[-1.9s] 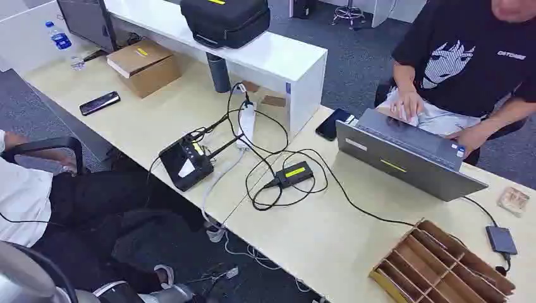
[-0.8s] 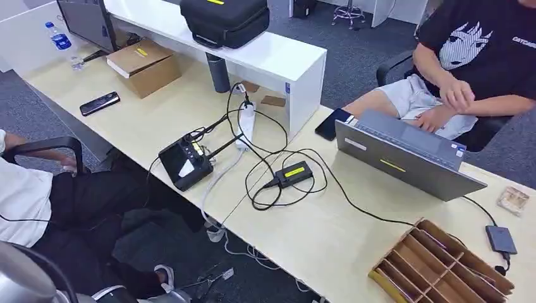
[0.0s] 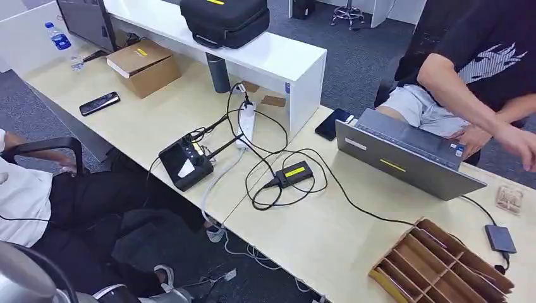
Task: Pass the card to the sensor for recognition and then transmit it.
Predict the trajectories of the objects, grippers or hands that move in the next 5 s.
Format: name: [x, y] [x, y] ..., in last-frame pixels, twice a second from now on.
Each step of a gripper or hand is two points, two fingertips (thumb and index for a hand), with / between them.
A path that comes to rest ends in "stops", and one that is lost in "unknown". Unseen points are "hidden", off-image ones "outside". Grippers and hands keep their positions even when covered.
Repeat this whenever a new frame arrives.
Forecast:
left gripper: [235, 273]/[224, 264] [245, 270]/[234, 262] [247, 270]/[235, 261] [240, 271]/[228, 263] [229, 272]/[216, 264] stops
left hand of person in black: [534, 161]/[528, 171] outside outside outside outside outside outside outside outside outside [405, 104]/[403, 114]
right hand of person in black: [451, 136]/[449, 146] [456, 138]/[454, 148] [457, 138]/[456, 148] [463, 141]/[465, 156] outside outside outside outside outside outside [458, 113]/[455, 121]
hand of operator in white: [6, 175]/[3, 182] [17, 166]/[19, 179] outside outside outside outside outside outside outside outside outside

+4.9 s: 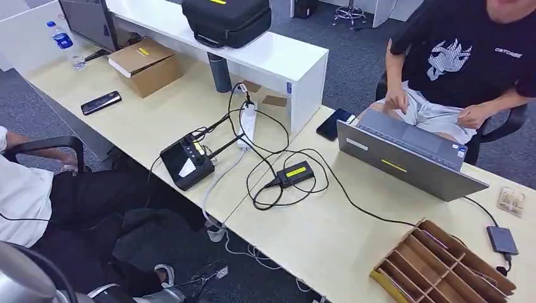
yellow card: hidden hidden hidden hidden [520, 160] [513, 183] [511, 199] stops
left gripper: [227, 271]/[214, 264] [228, 271]/[215, 263] [237, 269]/[225, 261] [247, 268]/[235, 259] [246, 269]/[234, 260] [236, 272]/[224, 264] [229, 273]/[217, 265] stops
left hand of person in black: [407, 104]/[405, 114] [399, 106]/[396, 116] [395, 106]/[393, 116] [393, 105]/[392, 114] [392, 102]/[391, 111] [396, 103]/[395, 112] [399, 105]/[397, 115] [408, 112]/[404, 122] [423, 123]/[417, 133] [438, 134]/[430, 145] [446, 138]/[437, 148]
right hand of person in black: [461, 113]/[458, 121] [449, 111]/[445, 118] [486, 132]/[482, 149] [512, 146]/[518, 163] [518, 148]/[526, 160] [512, 167]/[518, 181] [502, 185]/[520, 203] [506, 190]/[528, 206] [516, 191]/[531, 203] [525, 191]/[534, 199] [529, 192]/[535, 198]
hand of operator in white: outside outside [57, 127]/[55, 139] [34, 133]/[49, 141] outside outside outside outside outside outside outside

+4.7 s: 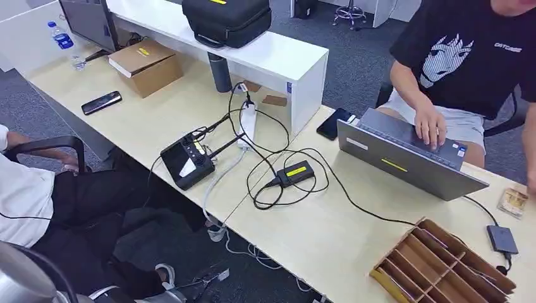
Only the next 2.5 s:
hand of operator in white: outside outside outside [8, 213]/[2, 224] [7, 207]/[1, 217] [6, 203]/[1, 213]

